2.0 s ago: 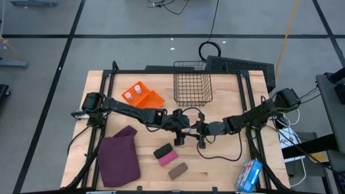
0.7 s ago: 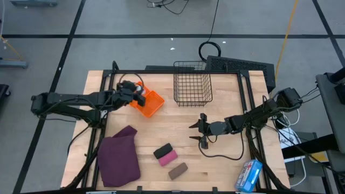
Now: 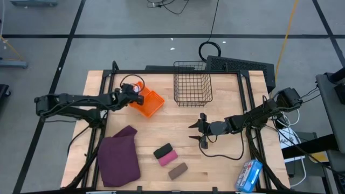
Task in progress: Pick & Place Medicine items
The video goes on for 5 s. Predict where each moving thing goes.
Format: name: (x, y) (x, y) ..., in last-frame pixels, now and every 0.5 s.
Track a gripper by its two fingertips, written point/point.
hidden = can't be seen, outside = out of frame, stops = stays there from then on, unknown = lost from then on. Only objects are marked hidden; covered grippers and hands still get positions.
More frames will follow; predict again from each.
brown bandage roll: (178, 171) (178, 171) (178, 171) (178, 171) (177, 171) (176, 173) (175, 174) (174, 176) (174, 148) (169, 132) (168, 131)
robot's left gripper: (135, 91)/(139, 92) (136, 92)/(141, 94) (135, 91)/(143, 94) (143, 86)/(149, 89) (146, 85)/(152, 88) (148, 89)/(154, 91) (152, 93)/(158, 96) (153, 93)/(159, 97) (164, 111)/(165, 116) (167, 126)/(167, 134) (168, 125)/(169, 133)
robot's right gripper: (188, 136)/(188, 128) (188, 136)/(188, 128) (188, 136)/(188, 128) (190, 147)/(188, 139) (187, 170)/(183, 160) (183, 172)/(180, 163) (182, 173)/(180, 169) (180, 170)/(179, 169) (181, 144)/(180, 143) (175, 129)/(175, 128) (173, 127)/(173, 126)

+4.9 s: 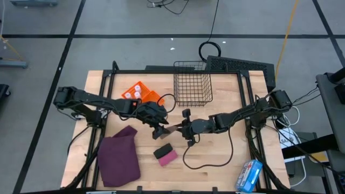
brown bandage roll: (168, 131) (167, 131) (162, 119) (152, 103) (151, 103) (151, 105) stops
robot's left gripper: (169, 124)/(170, 132) (167, 125)/(168, 132) (162, 117)/(163, 119) (147, 98)/(148, 99) (149, 99)/(150, 100) (148, 99)/(149, 101) (148, 100)/(150, 102) (148, 101)/(150, 103) (147, 101)/(153, 106) (155, 93)/(162, 100) (165, 94)/(169, 103)
robot's right gripper: (174, 127)/(174, 126) (172, 127)/(172, 126) (174, 128)/(174, 123) (181, 127)/(181, 122) (182, 128)/(182, 123) (182, 128)/(182, 123) (182, 131)/(182, 126) (185, 142)/(183, 136) (186, 145)/(184, 137) (183, 151)/(181, 143) (176, 160)/(172, 151)

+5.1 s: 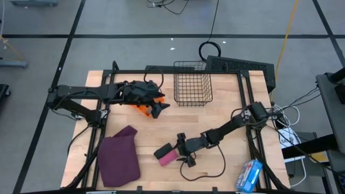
pink bandage roll: (168, 158) (168, 158) (168, 160) (169, 158) (172, 147) (172, 147) (171, 146) (171, 145) (172, 145) (171, 143) (170, 141)
robot's left gripper: (165, 95)/(170, 105) (165, 97)/(170, 107) (165, 96)/(170, 106) (165, 99)/(170, 108) (172, 128)/(174, 137) (176, 141)/(177, 150) (175, 140)/(176, 144) (174, 130)/(174, 130) (170, 140)/(169, 142) (171, 137)/(170, 144) (172, 129)/(172, 139)
robot's right gripper: (175, 160)/(172, 150) (174, 161)/(172, 154) (174, 160)/(172, 155) (176, 158)/(175, 157) (180, 145)/(179, 143) (180, 143)/(179, 142) (179, 143)/(179, 142) (179, 144)/(178, 139) (179, 142)/(179, 141) (177, 138)/(177, 137) (177, 137)/(177, 136)

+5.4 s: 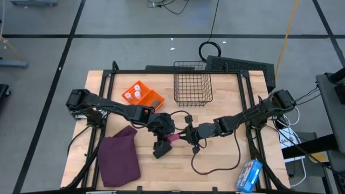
pink bandage roll: (170, 139) (161, 117) (152, 102) (149, 99) stops
robot's left gripper: (171, 136)/(171, 143) (165, 121)/(165, 124) (151, 101)/(153, 103) (149, 100)/(150, 102) (146, 98)/(153, 105) (156, 93)/(162, 101) (168, 98)/(171, 109) stops
robot's right gripper: (176, 137)/(176, 136) (180, 138)/(179, 132) (185, 136)/(184, 129) (184, 136)/(183, 129) (184, 136)/(183, 129) (178, 144)/(177, 137) (170, 150)/(167, 140) (168, 151)/(165, 143) (167, 149)/(165, 142) (166, 147)/(164, 140) (166, 145)/(165, 144)

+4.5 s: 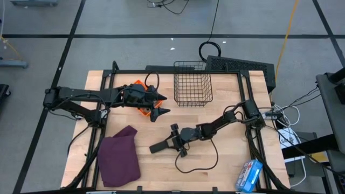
black bandage roll: (159, 147) (159, 149) (165, 142) (176, 129) (179, 125) (179, 125) (176, 121) (164, 109) (150, 101) stops
robot's left gripper: (167, 99)/(170, 110) (167, 99)/(170, 110) (166, 104)/(169, 115) (172, 117)/(173, 130) (177, 116)/(179, 129) (177, 119)/(179, 130) (178, 123)/(179, 127) (163, 107)/(164, 109) (152, 100)/(153, 101) (151, 100)/(152, 101) (149, 99)/(153, 103)
robot's right gripper: (166, 147)/(164, 140) (166, 145)/(165, 144) (171, 139)/(171, 139) (184, 126)/(184, 126) (185, 124)/(185, 124) (184, 124)/(184, 124) (184, 125)/(184, 124) (189, 128)/(189, 123) stops

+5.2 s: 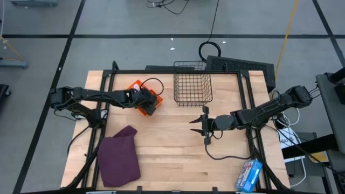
folded purple cloth: (119, 158) (119, 158) (119, 158) (120, 157) (155, 151) (160, 145) stops
robot's left gripper: (148, 99)/(153, 104) (143, 106)/(149, 113) (124, 143)/(129, 148) (114, 157)/(118, 160) (154, 149)/(155, 151) (166, 135)/(166, 135) (161, 170)/(160, 178) (153, 160)/(152, 167) (149, 166)/(148, 174) (152, 161)/(151, 170) (149, 153)/(148, 165)
robot's right gripper: (190, 128)/(190, 123) (190, 128)/(190, 123) (190, 130)/(190, 124) (190, 131)/(189, 126) (190, 135)/(189, 130) (189, 149)/(188, 143) (186, 148)/(185, 142) stops

